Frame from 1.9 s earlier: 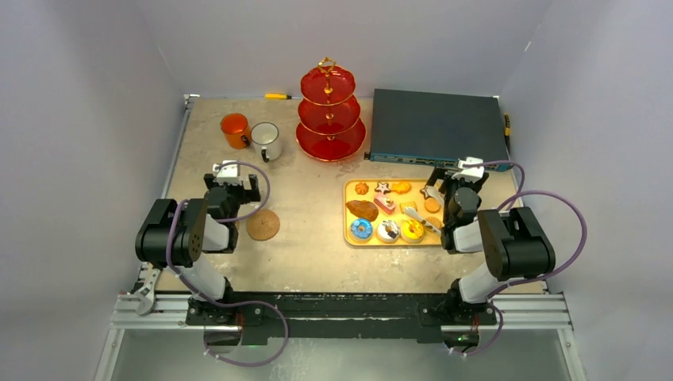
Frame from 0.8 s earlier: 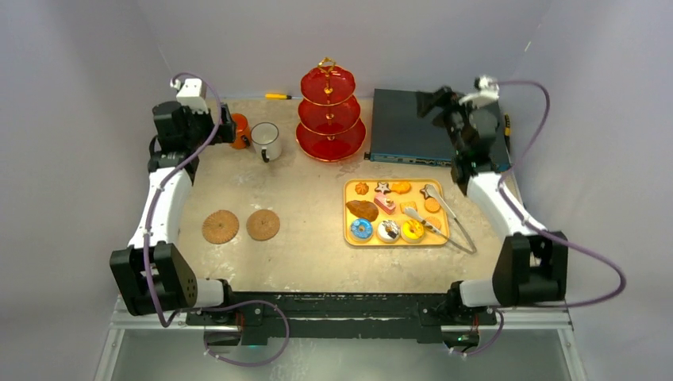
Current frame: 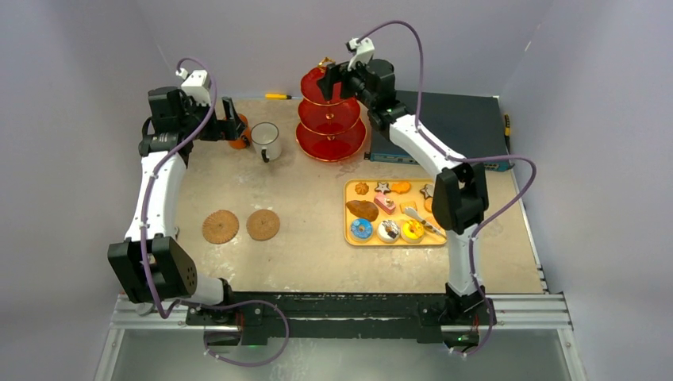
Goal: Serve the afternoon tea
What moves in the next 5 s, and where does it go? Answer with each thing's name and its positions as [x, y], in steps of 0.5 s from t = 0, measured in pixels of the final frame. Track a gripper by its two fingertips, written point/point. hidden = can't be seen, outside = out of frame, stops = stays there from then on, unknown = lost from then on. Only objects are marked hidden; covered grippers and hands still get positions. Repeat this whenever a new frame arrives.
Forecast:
red three-tier cake stand: [329, 118] [329, 118] [323, 119] [320, 127] [312, 145] stops
metal tongs with white tips: [441, 221] [441, 221] [441, 221] [441, 221] [441, 221] [441, 221] [441, 221] [441, 221] [441, 221] [441, 221] [428, 213]
robot's left gripper: [219, 124]/[246, 126] [220, 127]/[247, 129] [220, 129]/[247, 131] [220, 131]/[247, 134] [220, 131]/[247, 135] [223, 136]/[249, 140] [231, 142]/[257, 150] [244, 152]/[268, 166] stops
robot's right gripper: [317, 79]/[343, 70] [317, 76]/[332, 70] [319, 73]/[319, 73] [313, 83]/[313, 83] [302, 107]/[303, 106] [303, 116]/[325, 102] [350, 123]/[380, 118] [428, 167]/[449, 174] [428, 182]/[449, 189] [426, 187]/[446, 193] [435, 193]/[438, 194]

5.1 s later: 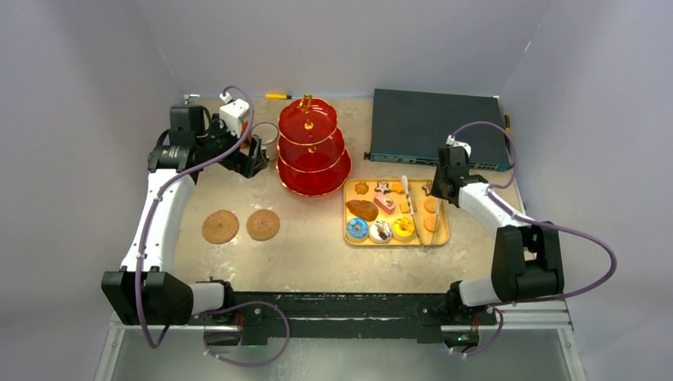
metal tongs with white tips: [423, 209] [422, 190] [388, 196] [355, 203] [333, 205] [344, 188] [349, 147] [341, 107] [335, 94] [336, 102] [337, 113]
robot's left gripper: [243, 150]/[267, 165] [251, 152]/[271, 172] [270, 166]/[273, 204] [296, 196]/[290, 229] [296, 213]/[296, 214] [306, 211]/[306, 211] [323, 173]/[323, 173] [299, 124]/[299, 124] [298, 131]/[298, 132] [300, 137]/[300, 137] [302, 147]/[302, 147]
robot's right gripper: [439, 190]/[439, 190] [441, 166]/[441, 166] [368, 162]/[368, 162] [325, 179]/[325, 179] [315, 176]/[315, 176] [297, 181]/[317, 161] [360, 110]/[392, 78] [342, 167]/[365, 139] [349, 129]/[358, 100] [345, 138]/[348, 100] [339, 129]/[342, 95]

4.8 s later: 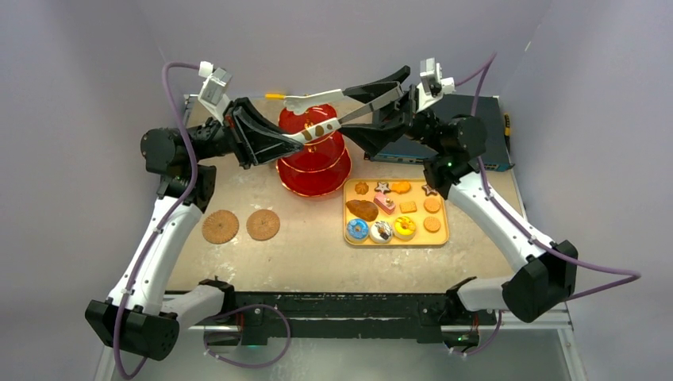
metal tongs with white tips: [338, 112] [337, 117] [334, 118] [334, 119] [335, 119] [343, 121] [359, 133] [374, 166] [385, 187] stops
robot's left gripper: [302, 144]/[302, 145] [302, 148]/[302, 149] [301, 150]/[301, 151] [300, 151]/[300, 151] [303, 154]/[303, 154] [305, 142]/[304, 156] [300, 136]/[305, 162] [286, 143]/[302, 167] [278, 144]/[297, 169] stops
robot's right gripper: [341, 129]/[346, 94] [333, 146]/[331, 106] [335, 146]/[329, 106] [330, 145]/[324, 104] [325, 139]/[322, 99] [323, 131]/[322, 106] [344, 135]/[354, 114] [358, 175]/[374, 161] [376, 177]/[395, 170] [379, 183]/[398, 177] [379, 184]/[395, 179]

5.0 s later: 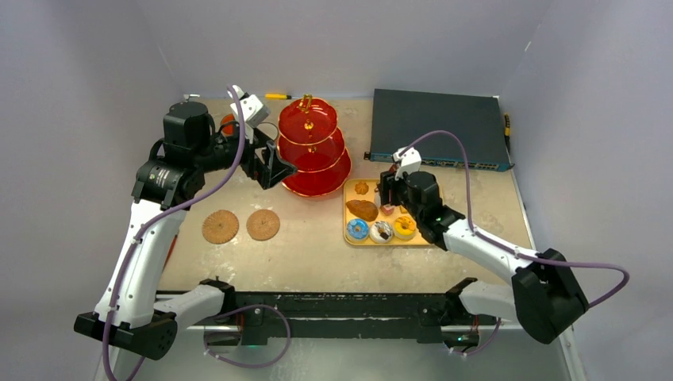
metal tongs with white tips: [389, 187] [388, 177] [372, 155] [356, 133] [350, 133] [348, 132] [370, 142] [374, 194] [372, 208] [369, 214] [367, 216]
pink cake slice: [385, 204] [383, 192] [362, 168] [341, 145] [333, 145] stops
robot's right gripper: [378, 184]/[395, 179] [376, 175]/[391, 170] [353, 128]/[368, 122] [342, 129]/[356, 124] [336, 129]/[348, 126] [335, 126]/[353, 121] [354, 136]/[373, 131] [362, 194]/[378, 187] [357, 208]/[374, 200] [354, 214]/[373, 205] [351, 215]/[370, 206]

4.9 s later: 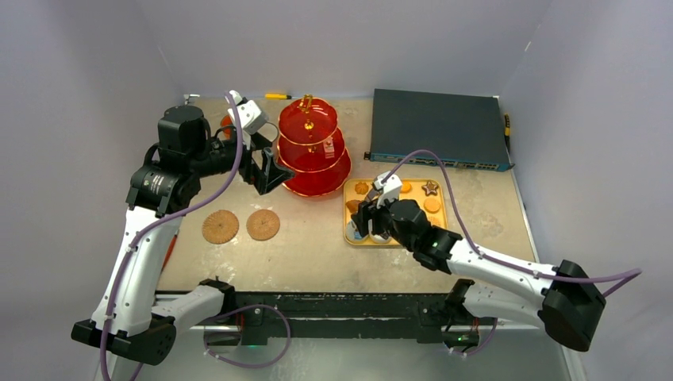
metal tongs with white tips: [367, 216] [365, 219] [362, 218] [357, 191] [356, 170] [349, 162] [347, 164] [352, 167] [359, 168] [348, 183] [336, 183]
blue iced donut: [356, 231] [355, 231] [352, 225] [344, 194] [346, 172] [338, 166] [331, 170] [321, 177] [311, 181] stops
robot's right gripper: [351, 215]/[370, 206] [348, 217]/[366, 208] [352, 217]/[369, 209] [343, 185]/[360, 177] [345, 162]/[362, 156] [336, 150]/[352, 146] [333, 153]/[354, 149] [346, 159]/[368, 155] [344, 166]/[360, 161] [335, 183]/[349, 178] [323, 179]/[335, 175]

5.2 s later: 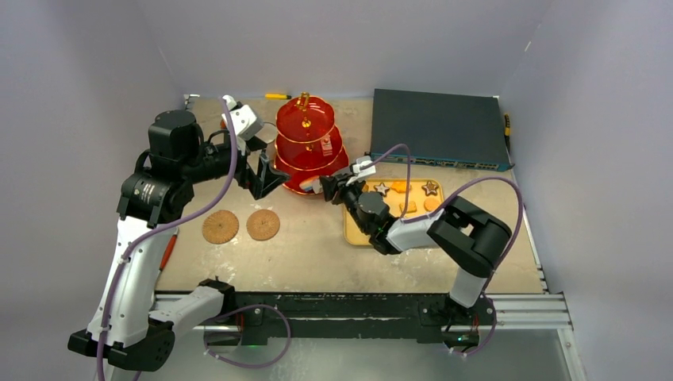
metal tongs with white tips: [331, 181] [335, 174] [338, 170] [343, 176] [346, 174] [347, 169] [365, 162] [379, 186] [391, 206] [391, 212] [389, 215]
robot's right gripper: [321, 176]/[333, 173] [323, 167]/[334, 165] [324, 159]/[336, 159] [332, 167]/[345, 167] [334, 166]/[345, 168] [336, 161]/[347, 163] [348, 154]/[360, 154] [365, 180]/[380, 181] [381, 204]/[401, 205] [380, 206]/[402, 207] [378, 208]/[397, 208]

